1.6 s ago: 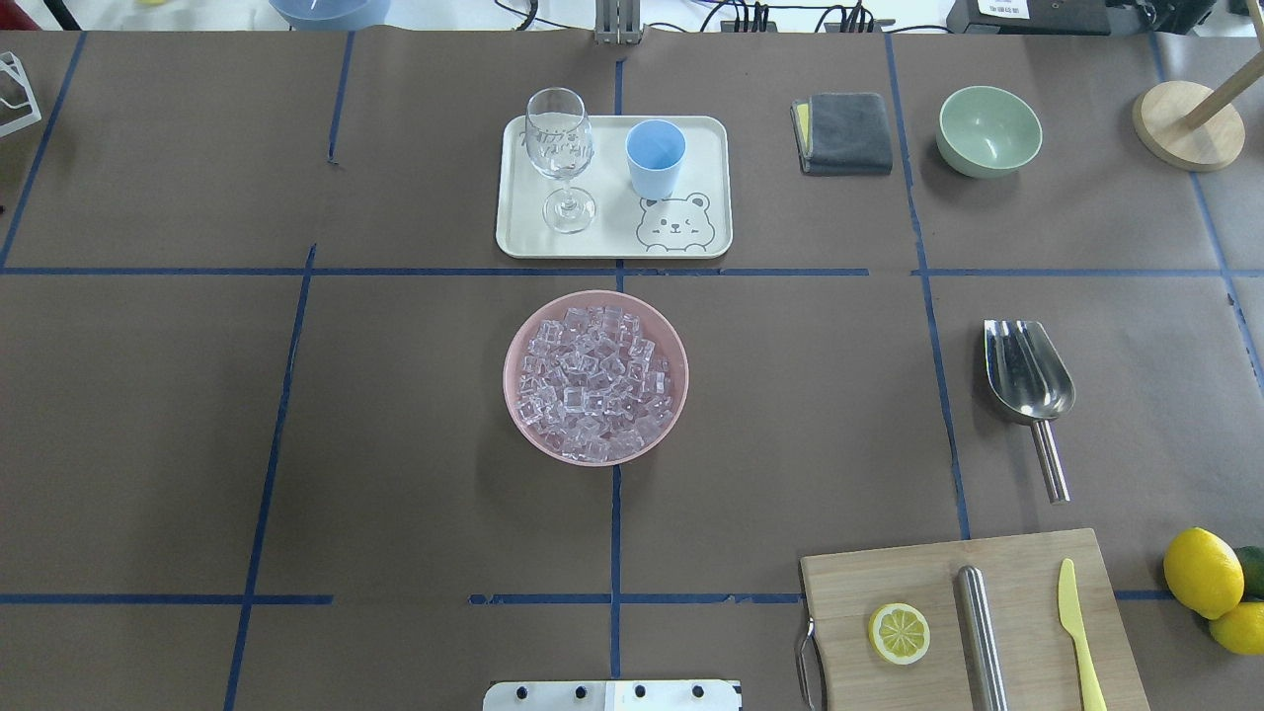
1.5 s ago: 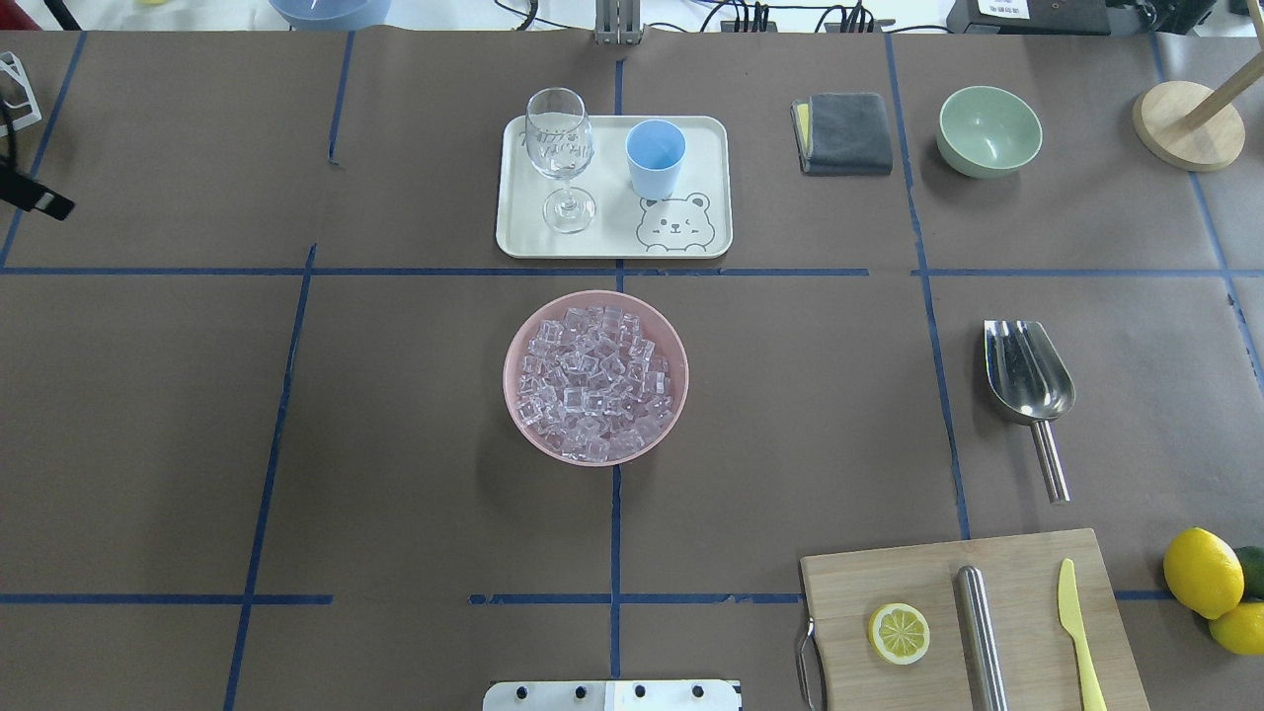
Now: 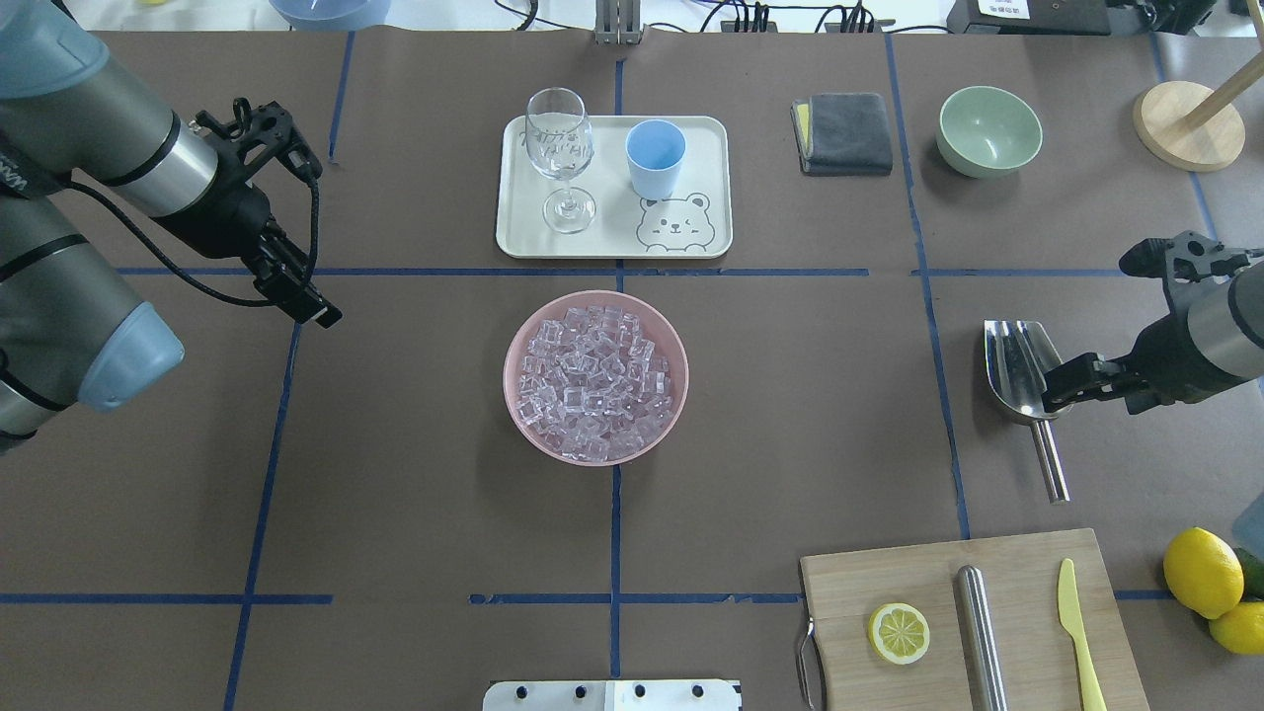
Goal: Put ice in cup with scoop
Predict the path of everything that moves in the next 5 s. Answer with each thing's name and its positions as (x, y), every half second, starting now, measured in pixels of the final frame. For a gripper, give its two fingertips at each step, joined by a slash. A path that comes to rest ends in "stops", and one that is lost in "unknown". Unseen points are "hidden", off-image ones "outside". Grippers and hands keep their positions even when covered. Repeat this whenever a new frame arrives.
metal ice scoop: (1031, 391) (1031, 391) (1031, 391) (1031, 391) (1023, 390) (1008, 327) (987, 233) (969, 194) (949, 195) (942, 199) (923, 214)
robot's left gripper: (306, 270)/(334, 321) (315, 275)/(343, 326) (317, 274)/(345, 325) (318, 274)/(346, 325) (319, 273)/(347, 324) (320, 272)/(348, 323) (321, 271)/(349, 323) (325, 269)/(353, 321) (340, 260)/(365, 315) (379, 270)/(401, 333) (413, 280)/(427, 346)
robot's right gripper: (1042, 407)/(1119, 408) (1012, 449)/(1087, 445) (997, 464)/(1070, 458) (1013, 470)/(1058, 466) (1026, 471)/(1044, 470) (1014, 432)/(1032, 431) (979, 322)/(996, 321) (965, 297)/(983, 294) (970, 299)/(986, 291) (990, 290)/(1003, 277) (996, 294)/(1009, 278)

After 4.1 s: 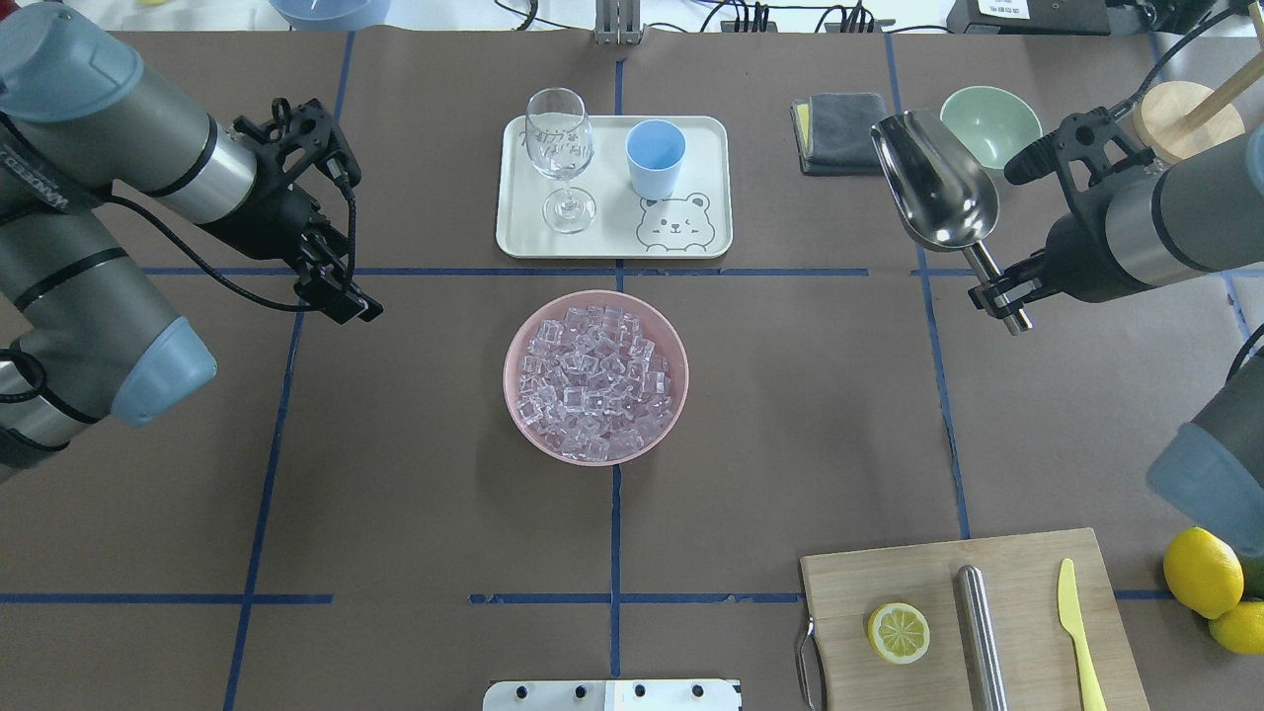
metal ice scoop: (944, 198) (941, 199) (912, 223) (868, 264) (840, 295) (812, 306) (790, 316) (759, 327) (719, 340) (702, 352) (682, 355)
robot's left gripper: (349, 257)/(374, 315) (385, 275)/(406, 338) (421, 287)/(433, 354) (458, 347)/(462, 415) (483, 381)/(483, 449) (498, 382)/(497, 451) (504, 371)/(505, 440) stops
robot's right gripper: (972, 299)/(988, 290) (993, 290)/(1006, 276) (993, 297)/(1005, 281) (961, 321)/(970, 301) (938, 346)/(946, 326) (907, 355)/(915, 334) (890, 356)/(897, 335) (861, 361)/(868, 339) (826, 363)/(829, 340) (816, 355)/(816, 332) (784, 352)/(782, 330)

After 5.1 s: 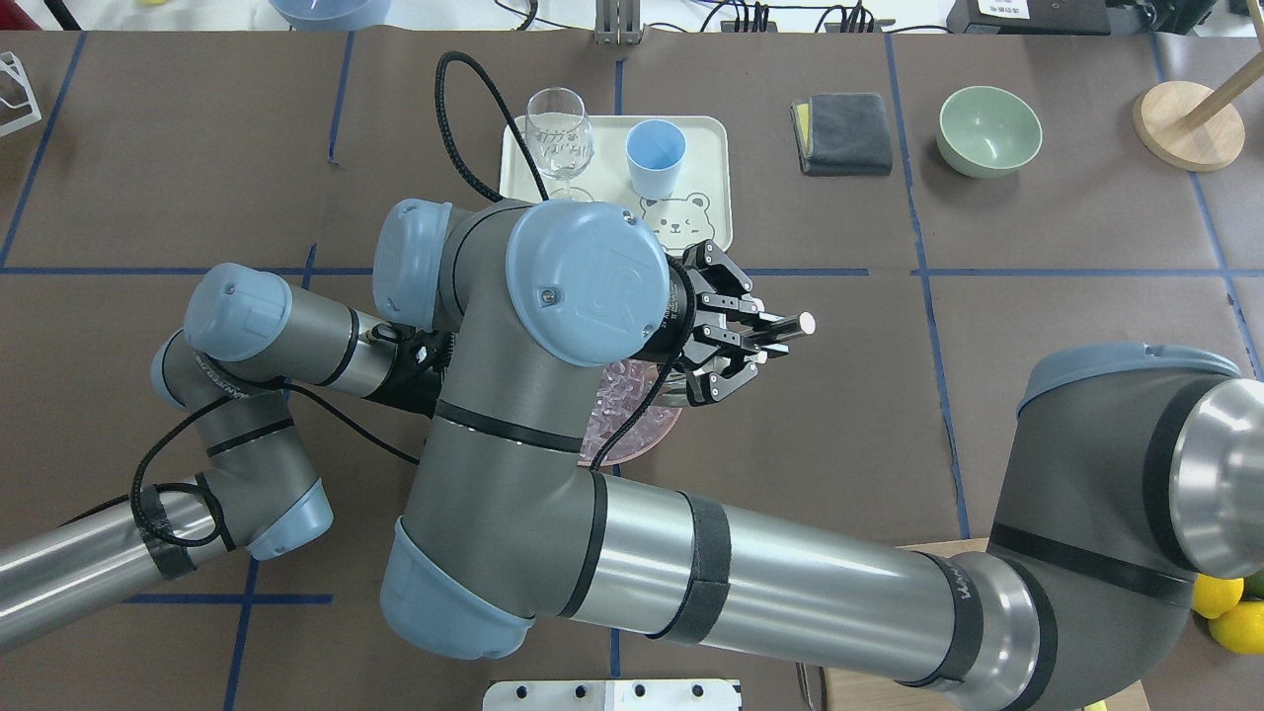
metal ice scoop: (677, 355) (676, 357) (669, 365) (660, 365) (655, 365) (650, 365) (650, 363) (650, 362) (655, 363) (651, 360) (641, 344)
robot's right gripper: (781, 352)/(779, 329) (782, 353)/(780, 331) (776, 364)/(774, 342) (767, 364)/(765, 342) (755, 364)/(753, 343) (749, 364)/(746, 344) (757, 369)/(755, 350) (758, 369)/(756, 351) (750, 369)/(749, 351) (736, 370)/(736, 352) (732, 360)/(732, 342)

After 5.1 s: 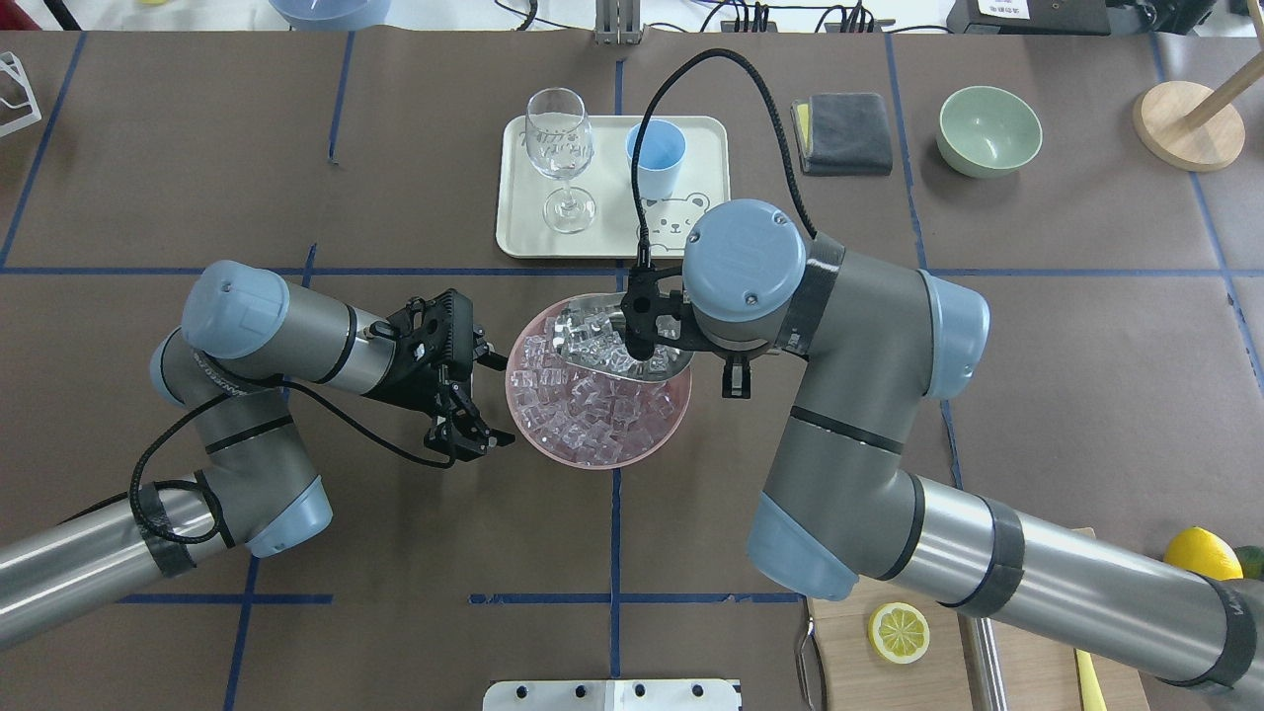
metal ice scoop: (640, 342) (656, 296) (670, 248) (706, 207) (742, 167) (723, 152) (708, 167) (702, 171) hidden hidden hidden
robot's left gripper: (508, 371)/(509, 440) (498, 359)/(500, 428) (430, 312)/(435, 379) (314, 253)/(332, 313) (180, 168)/(219, 220) (62, 110)/(114, 156) (7, 102)/(64, 146) outside/(24, 149) outside/(21, 152) outside/(21, 154) outside/(28, 157)
robot's right gripper: (735, 358)/(735, 340) (750, 327)/(751, 308) (766, 296)/(770, 277) (784, 270)/(794, 253) (817, 253)/(830, 238) (793, 238)/(807, 224) (770, 246)/(785, 234) (755, 256)/(770, 246) (756, 242)/(771, 231) (779, 222)/(794, 210) (807, 214)/(821, 201)

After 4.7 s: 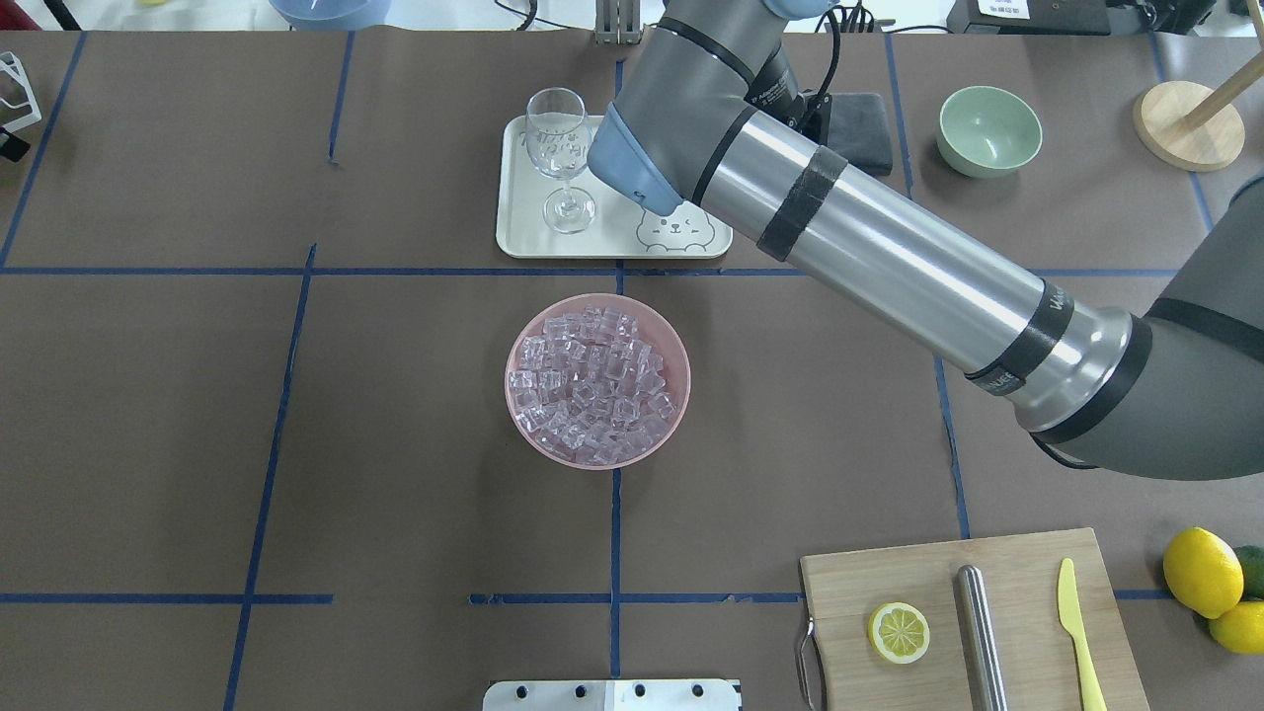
metal ice scoop: hidden hidden hidden hidden hidden (747, 142) (763, 132) (784, 126) (817, 135) (927, 148) (1015, 168)
robot's right gripper: (792, 219)/(806, 206) (809, 212)/(822, 198) (809, 198)/(821, 183) (818, 194)/(830, 179) (827, 193)/(838, 178) (838, 188)/(848, 172) (859, 160)/(866, 142) (883, 141)/(888, 122) (910, 168)/(916, 149) (1018, 191)/(1027, 173) (1134, 209)/(1145, 192)

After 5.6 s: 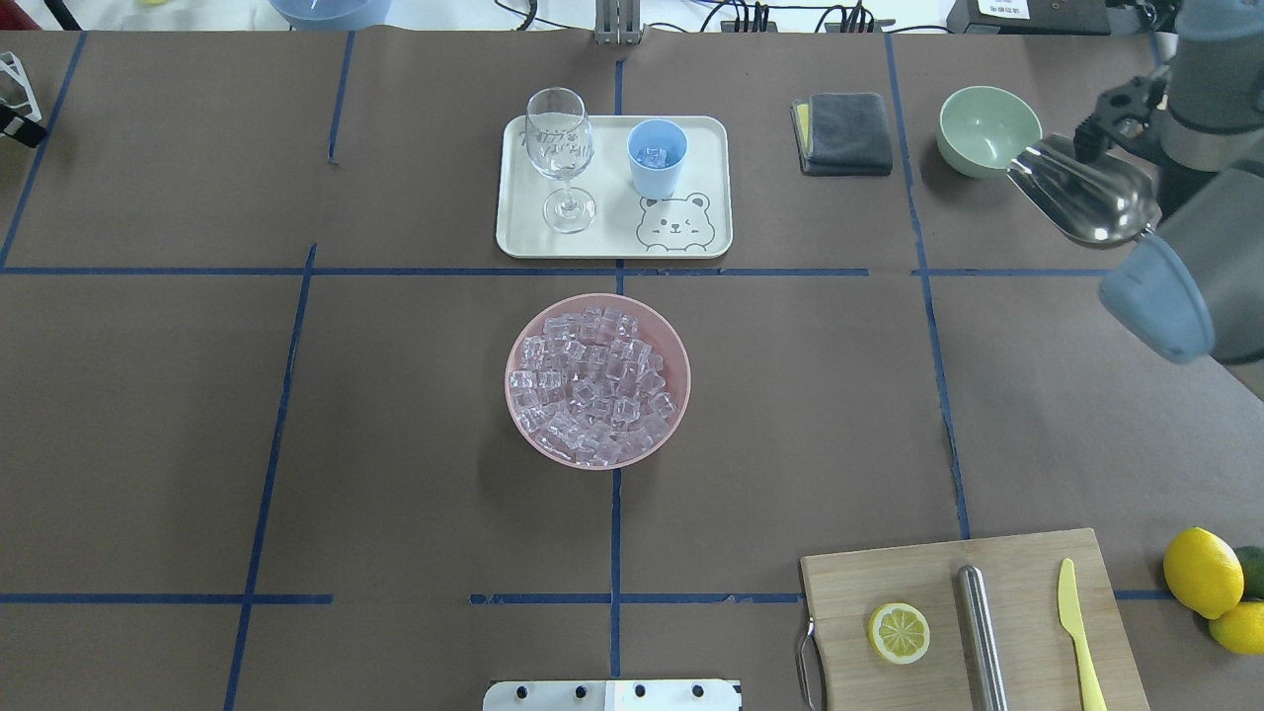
metal ice scoop: (1098, 200) (1157, 264) (1142, 297) (1103, 336) (1080, 369) (1085, 387) stops
robot's left gripper: outside/(41, 139) outside/(36, 145) outside outside outside outside outside outside outside outside outside
robot's right gripper: (1176, 304)/(1193, 291) (1185, 366)/(1204, 359) (1151, 393)/(1170, 389) (1078, 428)/(1096, 426) (1074, 462)/(1092, 462) (1079, 474)/(1099, 475) (1074, 465)/(1132, 467) (1080, 369)/(1163, 375) (1185, 267)/outside outside outside

